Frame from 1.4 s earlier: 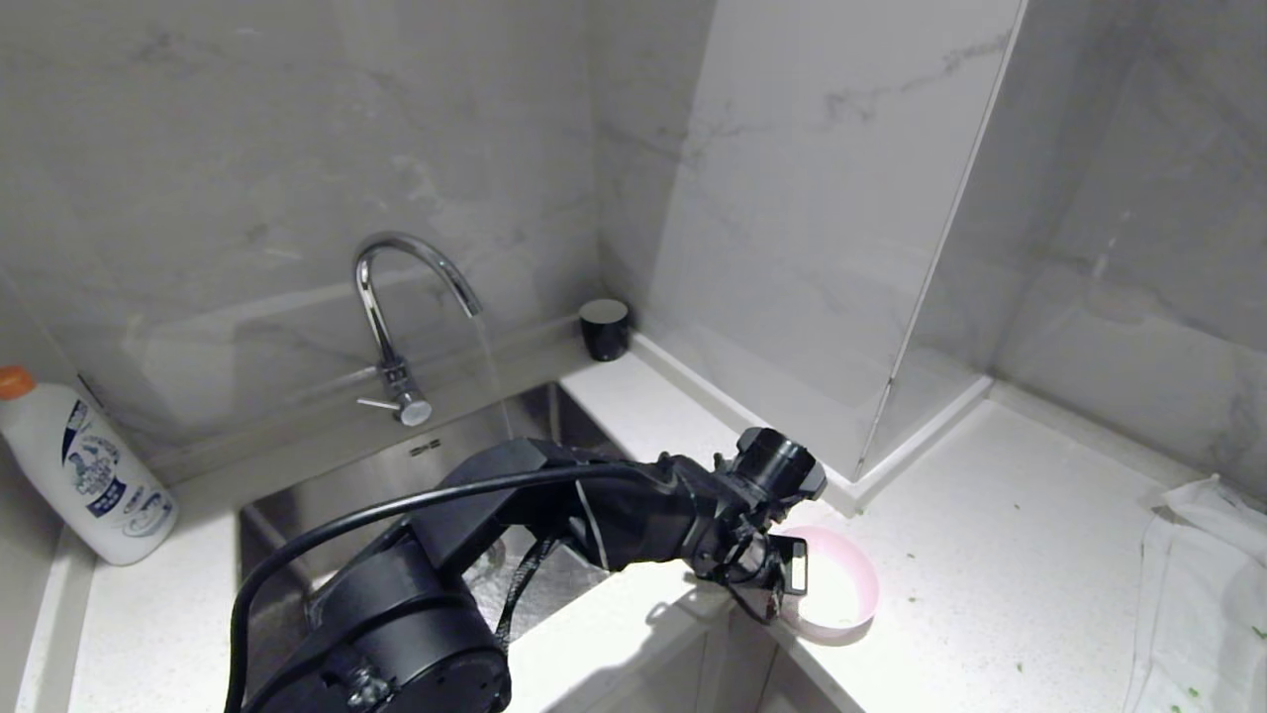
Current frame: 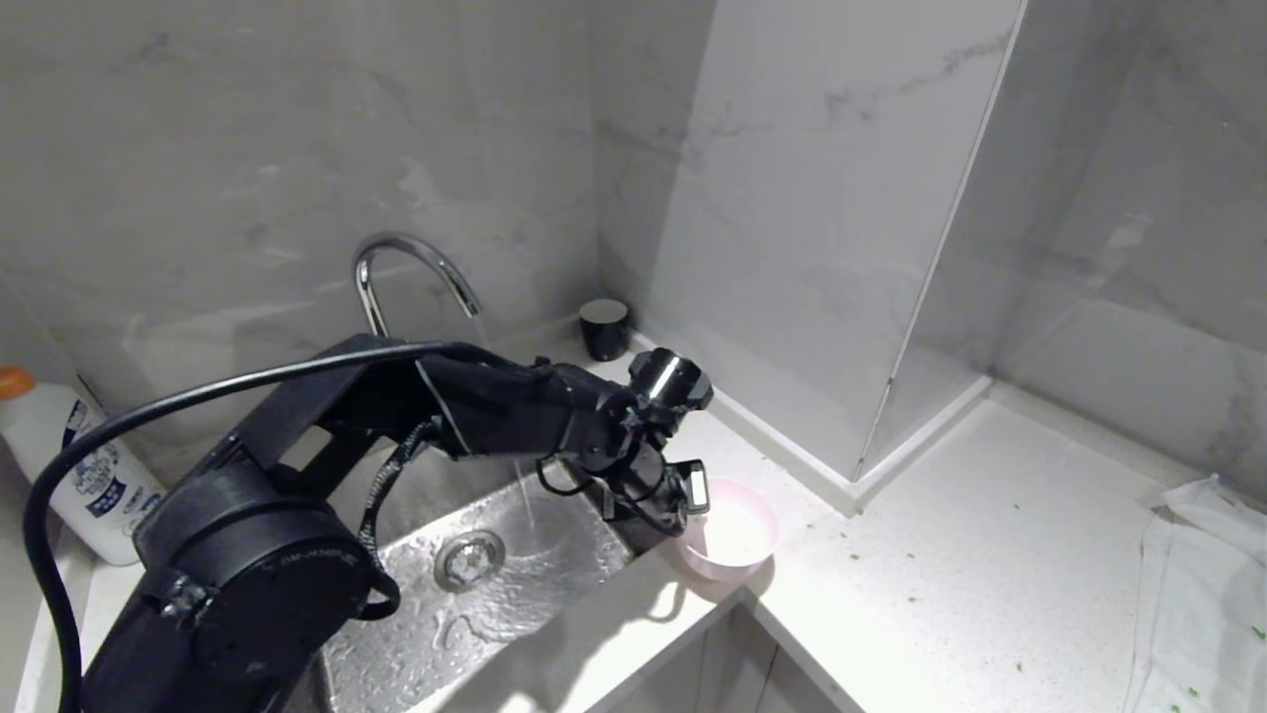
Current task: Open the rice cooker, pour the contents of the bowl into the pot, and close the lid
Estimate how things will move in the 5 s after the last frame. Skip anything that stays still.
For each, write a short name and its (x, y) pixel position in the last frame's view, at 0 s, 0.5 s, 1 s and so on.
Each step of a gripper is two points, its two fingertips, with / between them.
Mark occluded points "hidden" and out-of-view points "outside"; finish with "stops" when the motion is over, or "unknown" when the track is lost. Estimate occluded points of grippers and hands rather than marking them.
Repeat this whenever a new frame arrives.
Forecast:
pink bowl: (725, 529) (644, 498) (564, 468) (489, 439) (495, 428) (500, 417) stops
robot's left gripper: (677, 515)/(680, 514) (558, 490)/(561, 490) (476, 461)/(479, 460) (453, 449)/(455, 448) (455, 435)/(457, 434) (463, 425)/(466, 424) (463, 417)/(465, 416) stops

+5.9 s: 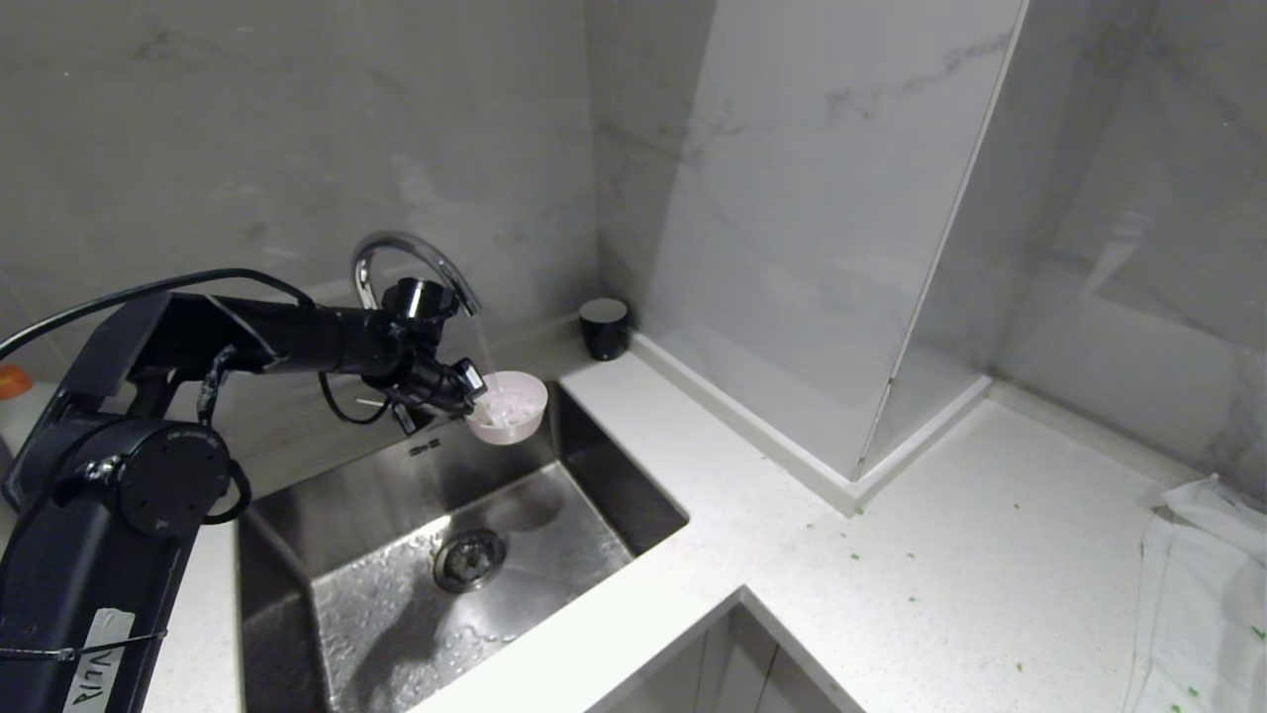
pink bowl: (505, 406) (506, 407) (507, 408) (531, 412) (586, 430) (647, 458) (699, 491) (722, 515) (738, 519) stops
robot's left gripper: (467, 412)/(469, 411) (467, 412)/(469, 411) (468, 412)/(470, 411) (493, 416)/(495, 415) (547, 430)/(549, 429) (609, 452)/(611, 451) (657, 484)/(660, 483) (679, 504)/(682, 504) (692, 508)/(709, 504) (662, 510)/(715, 494) (579, 478)/(647, 448)

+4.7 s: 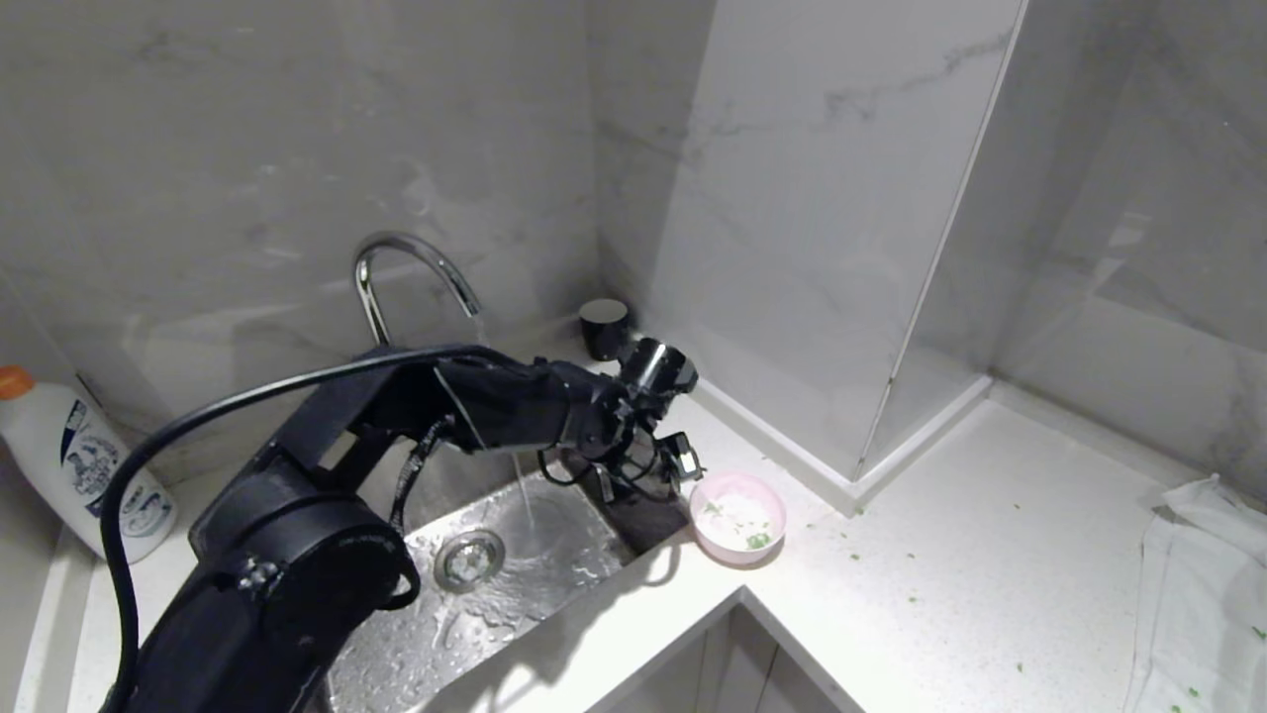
robot's left gripper: (640, 496)/(699, 475) (536, 481)/(606, 447) (404, 478)/(476, 432) (313, 451)/(382, 400) (355, 417)/(386, 394) (387, 406)/(388, 405) (387, 398)/(389, 396) (374, 399)/(376, 397) (386, 411)/(388, 409) (374, 409)/(376, 407) (359, 401)/(361, 400)

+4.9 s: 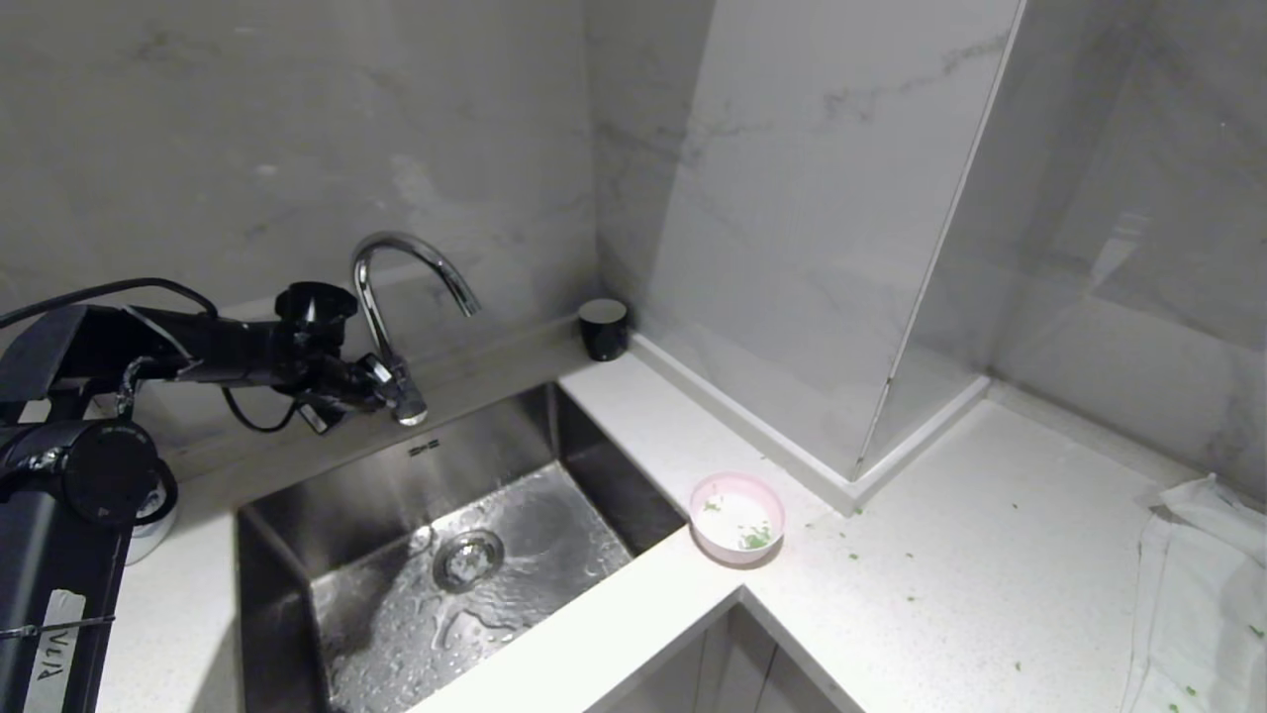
robot's left gripper: (361, 402)/(363, 401) (372, 410)/(374, 408) (444, 420)/(446, 419) (548, 392)/(550, 390) (569, 449)/(572, 448) (439, 403)/(443, 404) (27, 350)/(33, 350) outside outside outside outside

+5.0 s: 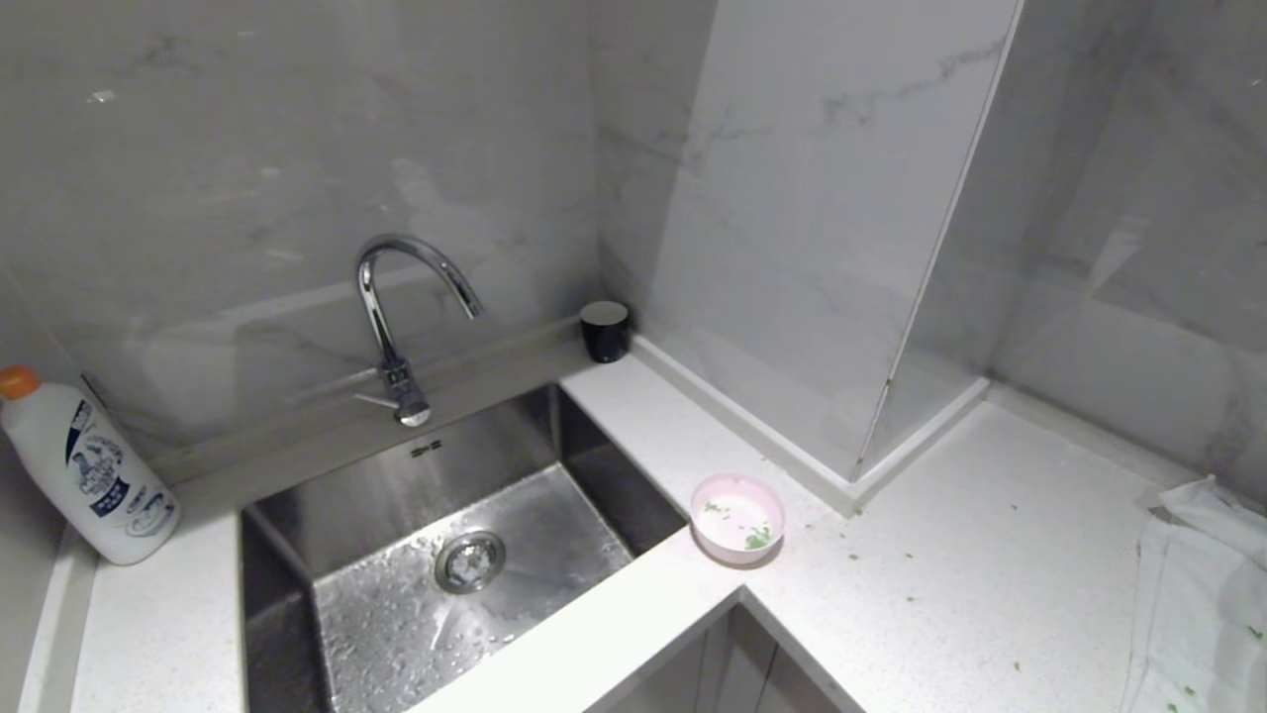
pink bowl: (738, 519) (738, 519) (738, 519) (720, 485) (629, 487) (530, 493) (313, 556) (108, 649) (91, 676) (73, 695) (73, 695)
chrome faucet handle: (400, 406) (400, 406) (400, 406) (404, 388) (289, 420) (182, 450) hidden hidden hidden hidden hidden

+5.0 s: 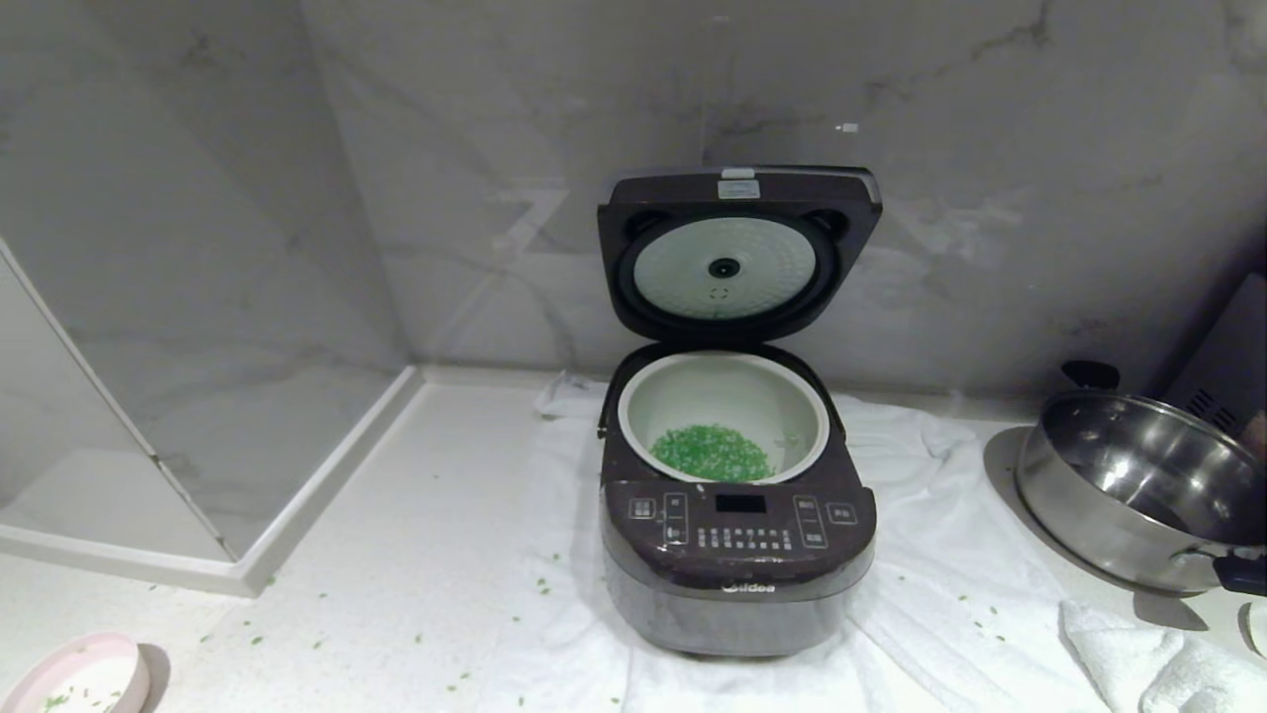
pink bowl: (73, 695) (73, 695) (73, 695) (73, 695) (73, 695) (73, 695) (73, 695) (77, 698) (88, 708) (118, 706) (166, 689)
robot's left gripper: outside (11, 710)/(17, 709) outside outside outside outside outside outside outside outside outside

